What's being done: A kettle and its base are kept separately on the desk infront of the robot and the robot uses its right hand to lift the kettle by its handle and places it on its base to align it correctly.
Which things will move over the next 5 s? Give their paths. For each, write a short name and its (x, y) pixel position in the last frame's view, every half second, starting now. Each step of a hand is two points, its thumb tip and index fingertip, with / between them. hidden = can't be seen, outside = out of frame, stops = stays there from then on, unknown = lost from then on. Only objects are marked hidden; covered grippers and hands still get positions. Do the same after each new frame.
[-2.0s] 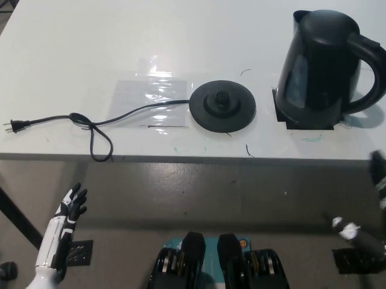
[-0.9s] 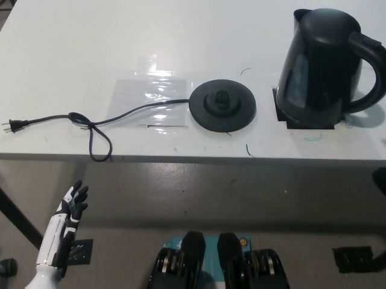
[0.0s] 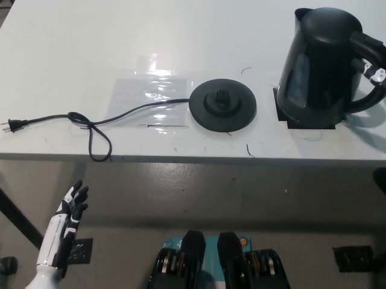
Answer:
black electric kettle: (326, 67) (326, 67) (326, 67) (341, 74) (350, 79) (349, 74) (334, 51) (296, 36) (247, 42) (224, 54) (221, 53)
right robot hand: (353, 61)/(385, 25) (348, 79)/(385, 35) (348, 90)/(385, 46) (375, 71)/(385, 42) outside outside outside (354, 17)/(363, 0) (298, 19)/(315, 1) (265, 27)/(282, 3) (258, 26)/(275, 3)

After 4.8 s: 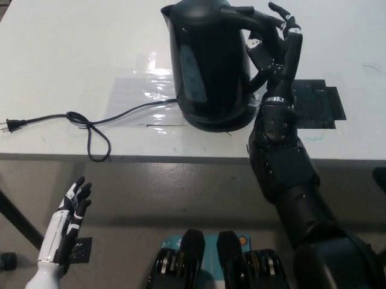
black electric kettle: (217, 60) (227, 43) (228, 47) (228, 51) (224, 54) (224, 56) (232, 58) (234, 59) (230, 62) (223, 65) (222, 66)
right robot hand: (253, 32)/(270, 5) (265, 17)/(283, 0) (265, 21)/(282, 0) (264, 24)/(280, 1) (261, 30)/(277, 5) (262, 35)/(278, 9) (275, 40)/(285, 17) (279, 45)/(288, 21) (273, 51)/(281, 26) (262, 54)/(273, 26) (259, 56)/(283, 26)

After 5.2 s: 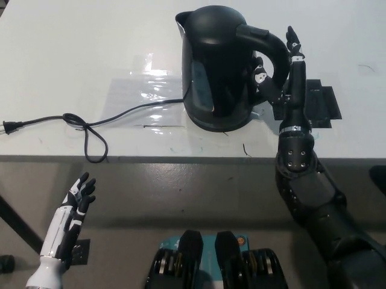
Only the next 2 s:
right robot hand: (259, 58)/(290, 28) (259, 59)/(284, 25) (265, 42)/(305, 0) (312, 35)/(346, 9) (368, 117)/(379, 79)

